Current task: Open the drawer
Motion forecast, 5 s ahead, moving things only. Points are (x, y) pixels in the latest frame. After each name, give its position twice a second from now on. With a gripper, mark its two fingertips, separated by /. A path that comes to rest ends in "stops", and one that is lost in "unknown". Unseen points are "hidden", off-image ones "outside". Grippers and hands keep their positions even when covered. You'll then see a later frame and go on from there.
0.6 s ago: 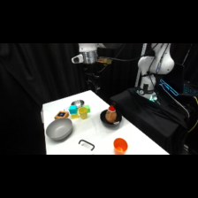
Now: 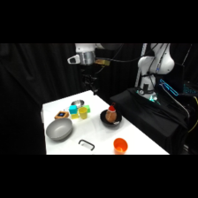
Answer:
wooden drawer with black handle: (77, 152) (77, 152) (77, 152) (77, 152) (77, 152) (77, 152) (77, 152) (77, 152) (78, 151) (81, 148) (86, 143)
gripper: (88, 89)/(95, 94) (79, 94)/(87, 100) (74, 104)/(82, 111) (73, 114)/(81, 123) (75, 124)/(83, 133) (75, 130)/(82, 140) (75, 134)/(82, 144) (75, 138)/(83, 147) (77, 139)/(84, 149) (81, 134)/(88, 143) (87, 126)/(94, 133)

